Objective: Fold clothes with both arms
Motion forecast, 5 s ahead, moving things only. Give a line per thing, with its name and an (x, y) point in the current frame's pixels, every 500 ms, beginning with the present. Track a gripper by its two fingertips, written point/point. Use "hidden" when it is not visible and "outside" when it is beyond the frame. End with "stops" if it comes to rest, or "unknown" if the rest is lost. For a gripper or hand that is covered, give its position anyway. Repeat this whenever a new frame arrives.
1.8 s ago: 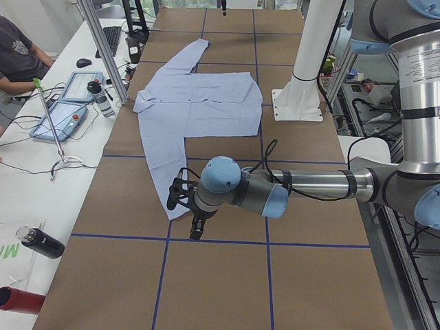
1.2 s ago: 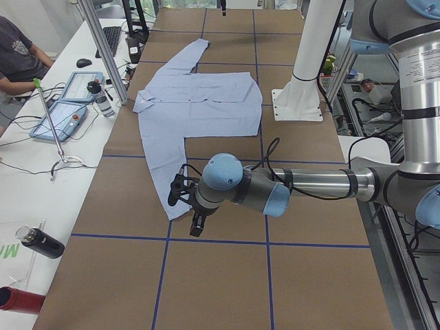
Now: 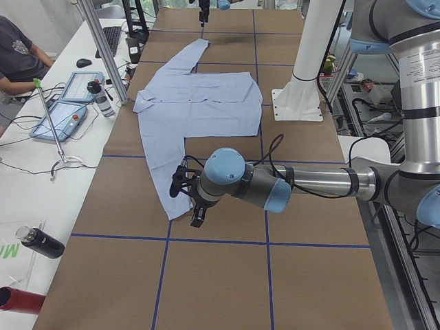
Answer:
robot's left gripper: (194, 220)/(201, 195) (194, 219)/(201, 194) (194, 219)/(201, 194) (193, 219)/(201, 194) (193, 219)/(201, 194) (193, 219)/(201, 194) (193, 219)/(200, 194) (192, 218)/(200, 193) (193, 212)/(200, 187) stops
robot's right gripper: (203, 27)/(207, 23) (199, 36)/(202, 31) (197, 38)/(200, 34) (197, 40)/(200, 36) (199, 42)/(202, 38) (199, 42)/(201, 39) (199, 42)/(201, 39) (200, 42)/(201, 41) (193, 39)/(194, 38) (186, 50)/(186, 49) (178, 71)/(178, 71)

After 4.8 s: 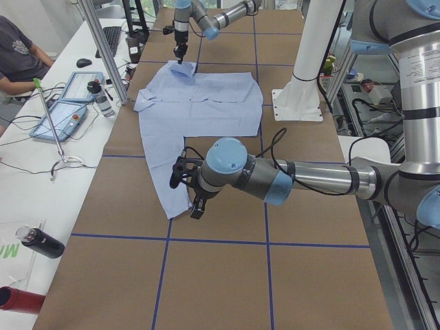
robot's left gripper: (193, 212)/(200, 187) (193, 212)/(200, 187) (193, 212)/(200, 187) (181, 206)/(189, 182) (168, 198)/(176, 177) (161, 214)/(168, 194) (166, 218)/(169, 199) (172, 217)/(174, 201) (173, 218)/(175, 203) (174, 217)/(176, 205) (174, 208)/(174, 208)
robot's right gripper: (181, 63)/(181, 63) (175, 79)/(175, 79) (174, 87)/(174, 87) (170, 91)/(177, 88) (174, 86)/(183, 83) (185, 77)/(193, 74) (191, 72)/(199, 70) stops

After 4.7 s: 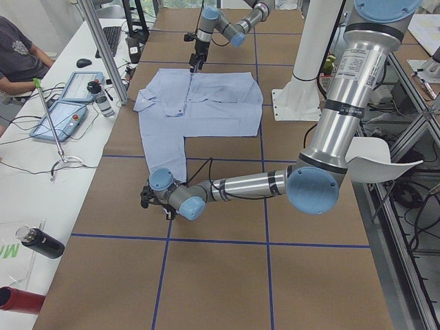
light blue long-sleeved shirt: (190, 118) (191, 116) (192, 114) (194, 110) (196, 107) (198, 104) stops
robot's left gripper: (174, 215)/(175, 207) (173, 201)/(173, 201) (171, 156)/(171, 156) (181, 108)/(181, 108) (184, 80)/(184, 79) (182, 70)/(181, 70) (186, 66)/(185, 66) (190, 67)/(186, 61) (195, 68)/(188, 54) (204, 77)/(197, 61) (205, 84)/(199, 68)
robot's right gripper: (192, 73)/(199, 70) (193, 75)/(200, 72) (195, 67)/(202, 64) (196, 52)/(201, 48) (199, 47)/(203, 43) (199, 47)/(203, 43) (199, 47)/(203, 43) (199, 47)/(203, 43) (202, 49)/(208, 46) (217, 61)/(224, 58) (235, 65)/(242, 62)

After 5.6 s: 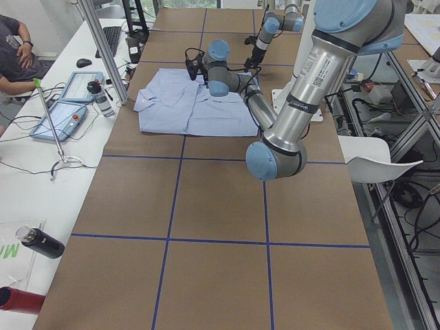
robot's left gripper: (204, 85)/(198, 68) (206, 83)/(200, 66) (206, 83)/(200, 66) (206, 82)/(200, 65) (206, 81)/(200, 64) (207, 80)/(201, 63) (220, 82)/(213, 66) (245, 110)/(238, 96) (248, 131)/(241, 118) (252, 137)/(246, 125) (254, 136)/(249, 126)

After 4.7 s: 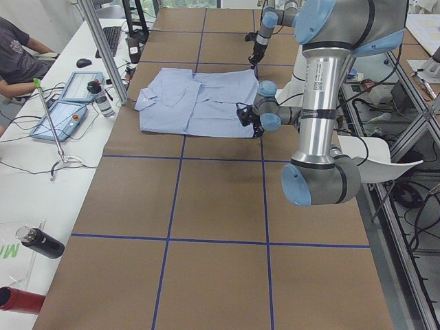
light blue long-sleeved shirt: (199, 103) (199, 103) (199, 103) (201, 103) (203, 104) (206, 104) (211, 104) (206, 105) (200, 106) (195, 107) (192, 107)
robot's left gripper: (254, 137)/(248, 125) (254, 137)/(249, 126) (255, 138)/(250, 129) (254, 136)/(251, 132) (254, 130)/(254, 130) (264, 129)/(264, 129) (275, 119)/(275, 118) (256, 107)/(256, 106) (229, 110)/(229, 110) (218, 112)/(217, 112) (201, 113)/(201, 113)
robot's right gripper: (252, 69)/(252, 69) (252, 69)/(252, 69) (252, 69)/(252, 69) (252, 69)/(252, 68) (251, 68)/(251, 68) (255, 68)/(255, 68) (261, 64)/(261, 64) (251, 59)/(251, 59) (231, 53)/(231, 53) (216, 48)/(216, 47) (207, 48)/(207, 48)

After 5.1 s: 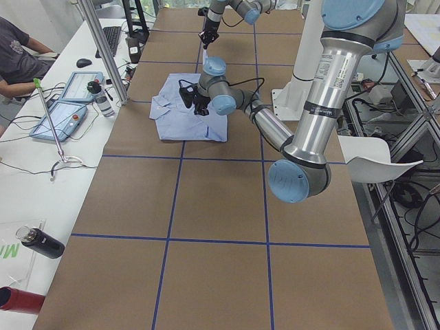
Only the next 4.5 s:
robot's left gripper: (197, 114)/(197, 113) (178, 118)/(178, 118) (170, 127)/(170, 126) (164, 131)/(164, 131) (160, 134)/(160, 133) (159, 134)/(159, 133) (155, 134)/(153, 130) stops
robot's right gripper: (205, 49)/(205, 49) (195, 52)/(195, 52) (184, 62)/(184, 62) (178, 65)/(178, 65) (174, 69)/(174, 69) (173, 69)/(173, 69) (169, 68)/(173, 67) (186, 67)/(193, 66) (205, 72)/(211, 71) (209, 77)/(216, 75)

